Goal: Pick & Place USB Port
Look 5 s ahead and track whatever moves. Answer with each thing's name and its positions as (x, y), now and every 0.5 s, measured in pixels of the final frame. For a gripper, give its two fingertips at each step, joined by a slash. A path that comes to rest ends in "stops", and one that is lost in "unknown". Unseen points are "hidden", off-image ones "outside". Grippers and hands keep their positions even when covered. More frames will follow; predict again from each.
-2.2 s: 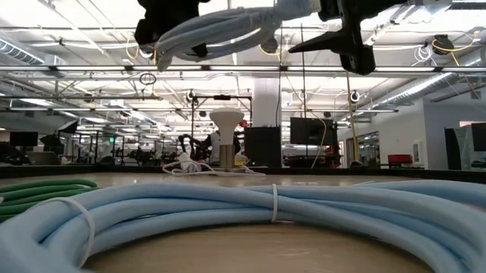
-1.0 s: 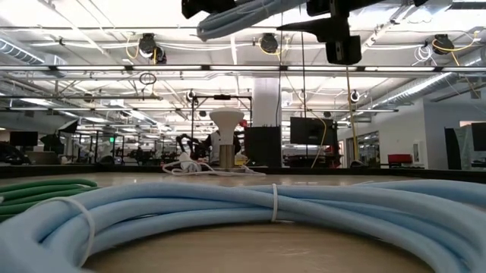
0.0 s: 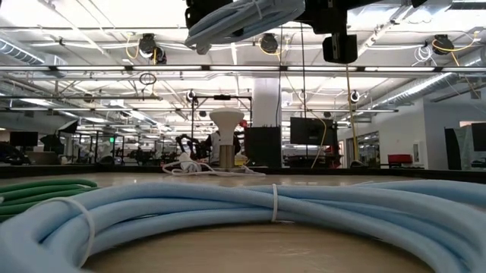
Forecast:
light blue coiled USB cable: (247, 15) (244, 12) (242, 8) (243, 9) (241, 6) hidden hidden hidden hidden hidden hidden
robot's left gripper: (241, 37)/(241, 36) (241, 32)/(241, 31) (238, 22)/(238, 21) (237, 23)/(238, 22) (244, 18)/(245, 14) outside outside outside outside outside (170, 1)/outside
robot's right gripper: outside/(275, 17) outside/(282, 35) outside/(281, 33) outside/(280, 22) outside/(278, 9) outside outside outside outside outside outside

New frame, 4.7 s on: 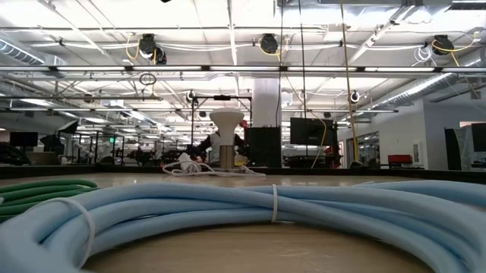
light blue coiled USB cable: (243, 226) (243, 226) (243, 226) (243, 226) (243, 226) (242, 226) (241, 227) (241, 227) (236, 220) (236, 166) (240, 95)
robot's left gripper: (170, 0)/outside (174, 1)/outside outside (144, 51)/(136, 32) (176, 112)/(159, 69) (204, 163)/(199, 149) (193, 185)/(180, 169) (220, 176)/(221, 161) (187, 228)/(177, 229) (185, 213)/(186, 213) (213, 79)/(217, 77)
robot's right gripper: outside outside outside outside/(328, 9) outside/(324, 13) outside outside/(325, 9) outside/(325, 9) outside/(324, 8) outside/(321, 6) outside/(318, 9)

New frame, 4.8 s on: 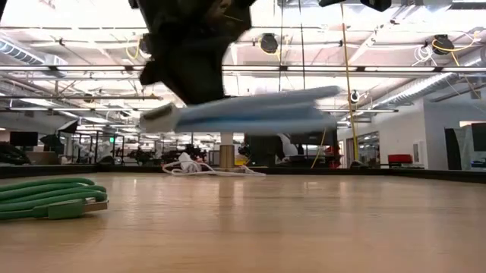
light blue coiled USB cable: (240, 112) (239, 69) (238, 25) (226, 20) (220, 13) (220, 7) (219, 2) (212, 1) hidden hidden hidden
robot's left gripper: (216, 124)/(219, 123) (205, 52)/(208, 50) (206, 41)/(210, 39) (208, 16)/(211, 14) (188, 26)/(191, 25) (195, 7)/(198, 5) (206, 2)/outside (206, 3)/(210, 0) outside outside outside
robot's right gripper: outside/(320, 6) outside/(294, 12) outside/(277, 15) outside/(275, 16) outside/(271, 12) outside/(270, 28) outside outside outside outside outside

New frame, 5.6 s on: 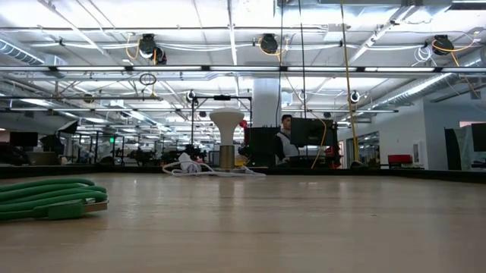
green coiled USB cable: (50, 199) (50, 199) (50, 199) (50, 199) (50, 199) (50, 199) (50, 199) (50, 199) (50, 199) (50, 198) (36, 174)
robot's left gripper: outside outside outside outside outside outside outside outside (19, 175)/outside outside outside

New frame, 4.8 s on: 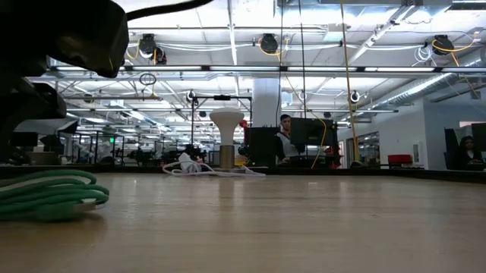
green coiled USB cable: (51, 196) (29, 164) hidden hidden hidden hidden hidden hidden hidden hidden hidden

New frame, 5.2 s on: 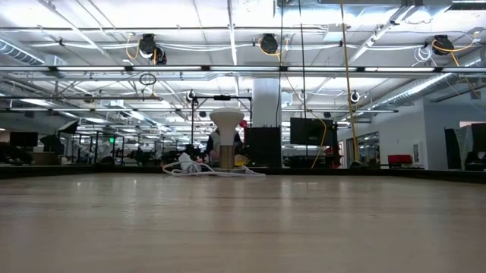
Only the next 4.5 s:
black coiled USB cable: hidden hidden hidden hidden hidden hidden hidden hidden (86, 94) (197, 109)
robot's left gripper: outside outside outside (24, 114)/(24, 114) outside outside outside outside (99, 76)/(99, 76) (302, 146)/(302, 146)

